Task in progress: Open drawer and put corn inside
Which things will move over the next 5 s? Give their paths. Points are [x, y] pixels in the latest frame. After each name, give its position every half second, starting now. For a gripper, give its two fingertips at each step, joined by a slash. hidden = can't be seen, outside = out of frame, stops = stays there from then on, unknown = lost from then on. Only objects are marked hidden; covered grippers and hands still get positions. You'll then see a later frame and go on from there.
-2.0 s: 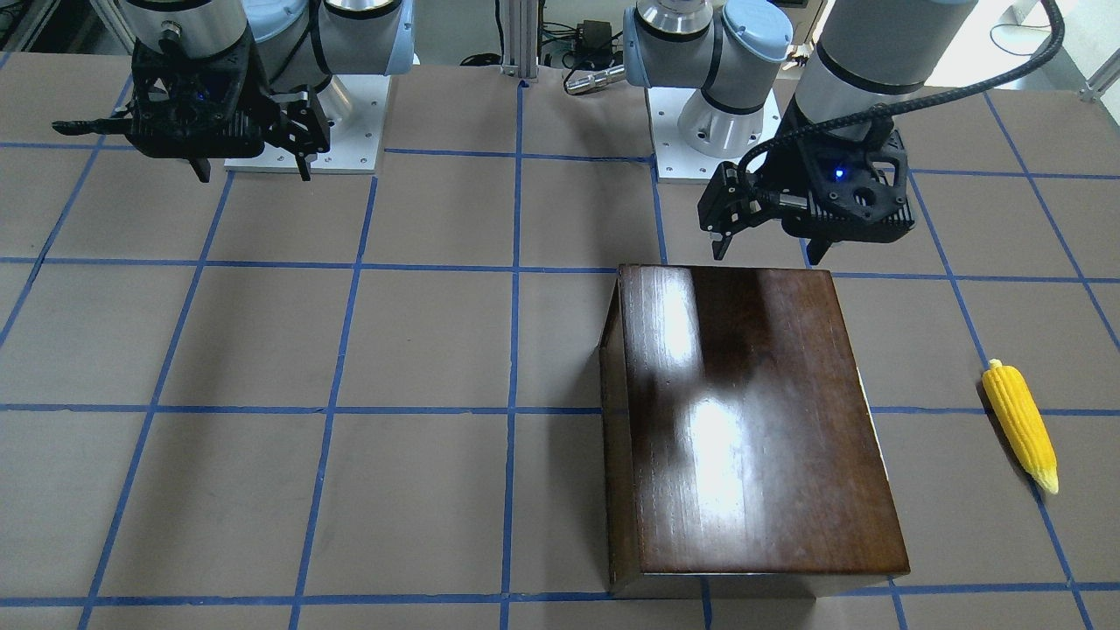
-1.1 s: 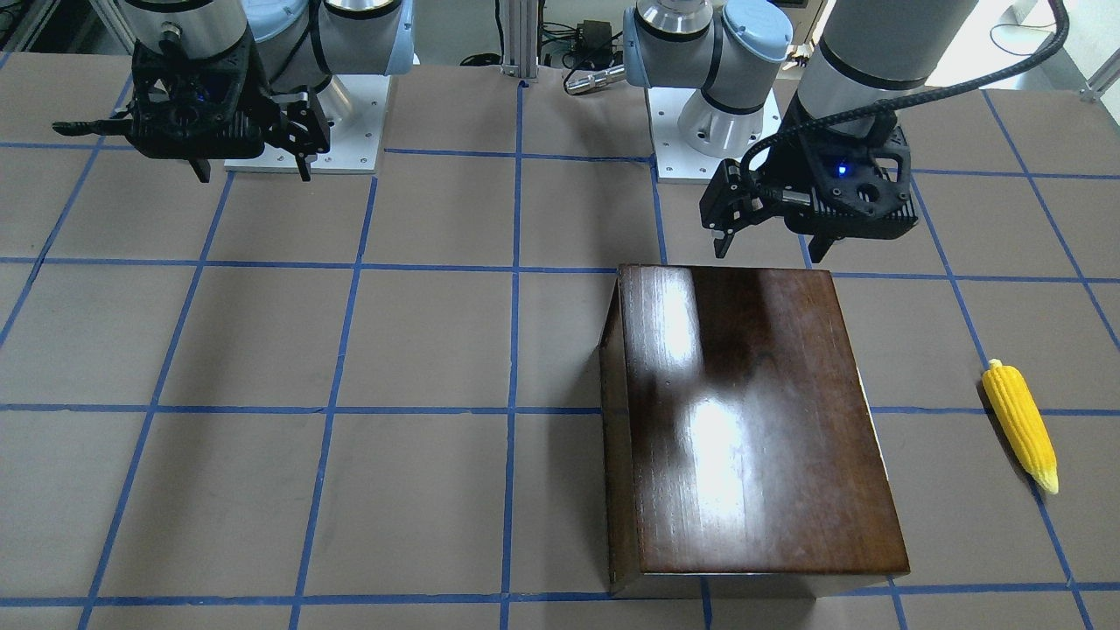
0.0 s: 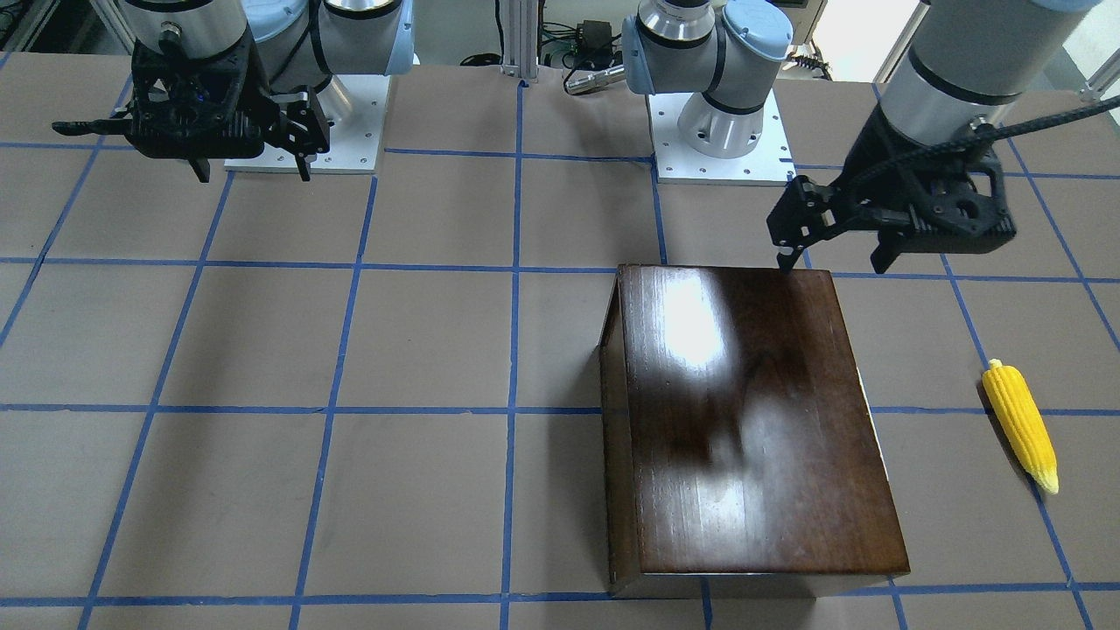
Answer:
wooden drawer with dark front: hidden hidden hidden hidden hidden hidden hidden hidden [782, 429] [792, 429] [807, 429]
robot's left gripper: [866, 269]/[781, 269] [981, 291]/[899, 292] [1050, 338]/[974, 336] [1007, 403]/[942, 400] [953, 422]/[899, 414] [915, 423]/[865, 411] [906, 429]/[857, 417] [894, 431]/[847, 421] [889, 433]/[843, 424] [897, 435]/[852, 426] [925, 432]/[881, 426]

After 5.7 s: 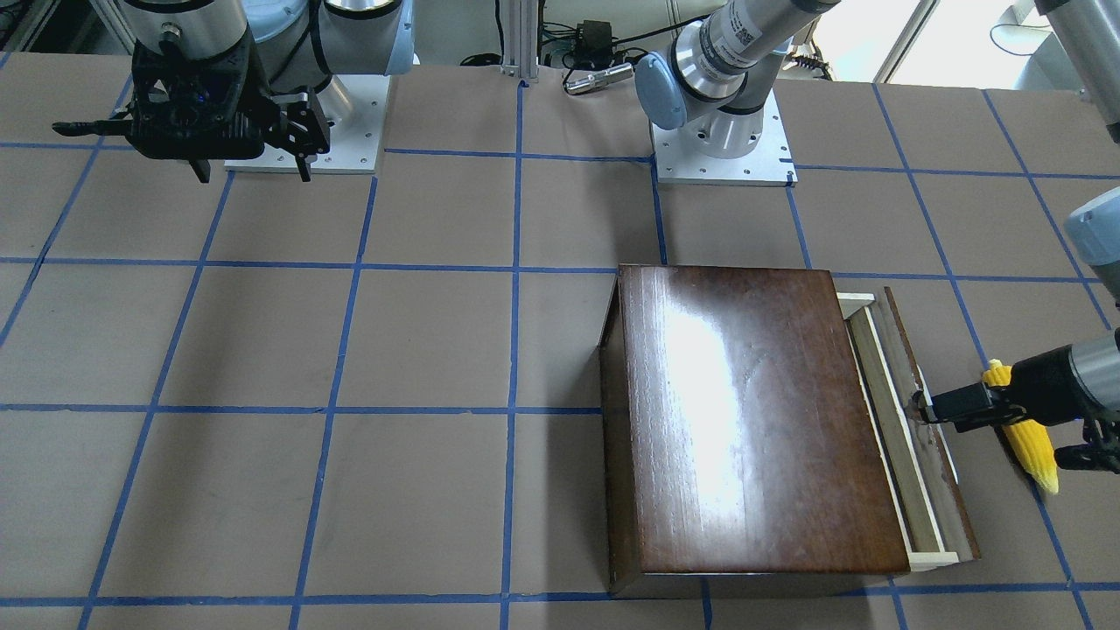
wooden drawer with dark front: [829, 429] [849, 429] [864, 429] [869, 429] stops
robot's left gripper: [951, 425]/[910, 422] [970, 419]/[931, 417] [984, 413]/[948, 413] [990, 410]/[954, 411] [1011, 409]/[973, 409] [1082, 403]/[1029, 403] [1088, 412]/[1031, 414] [1046, 414]/[992, 414] [1034, 418]/[980, 417] [1032, 419]/[980, 419] [1023, 422]/[986, 421]

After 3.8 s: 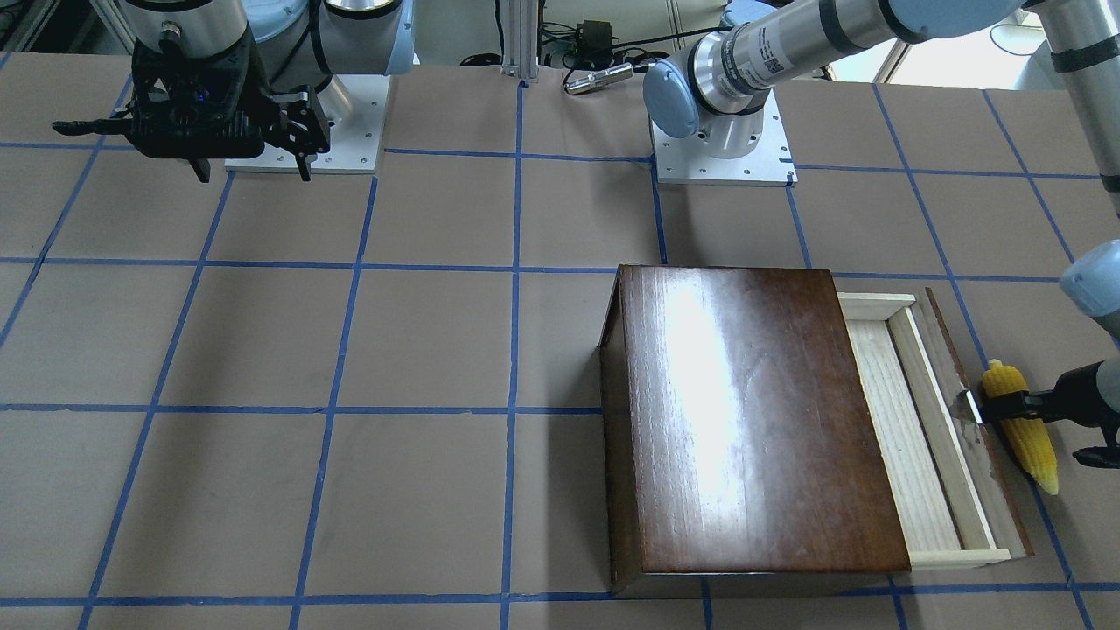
yellow corn cob: [1020, 423] [1024, 422] [1027, 421] [1031, 420] [1032, 420] [1037, 416] [1053, 402] [1069, 387] [1031, 390] [977, 399] [922, 408]
robot's left gripper: [1039, 416]/[985, 416] [1033, 419]/[979, 418] [1031, 420]/[981, 420] [1009, 423]/[995, 422] [1004, 423]/[1001, 423] [1010, 423]/[1008, 423] [1054, 413]/[1050, 413] [1053, 389]/[1049, 389] [964, 401]/[960, 401] [937, 405]/[926, 405] [970, 402]/[904, 402]

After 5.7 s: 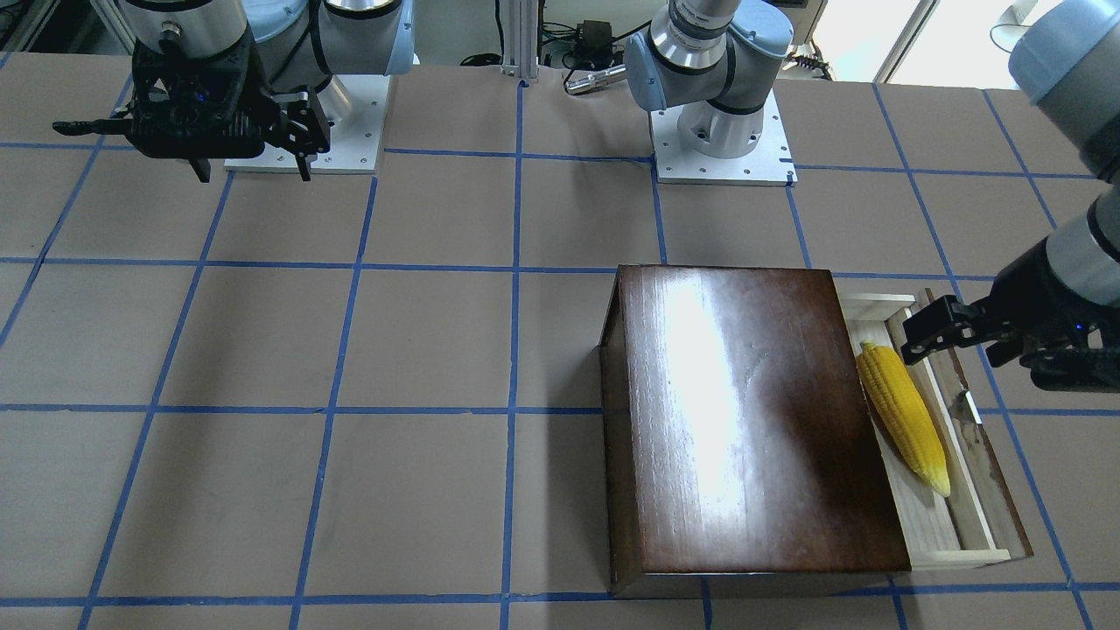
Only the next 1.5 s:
robot's left gripper: [982, 359]/[904, 358] [915, 297]/[831, 297] [816, 256]/[729, 251] [793, 243]/[708, 237]

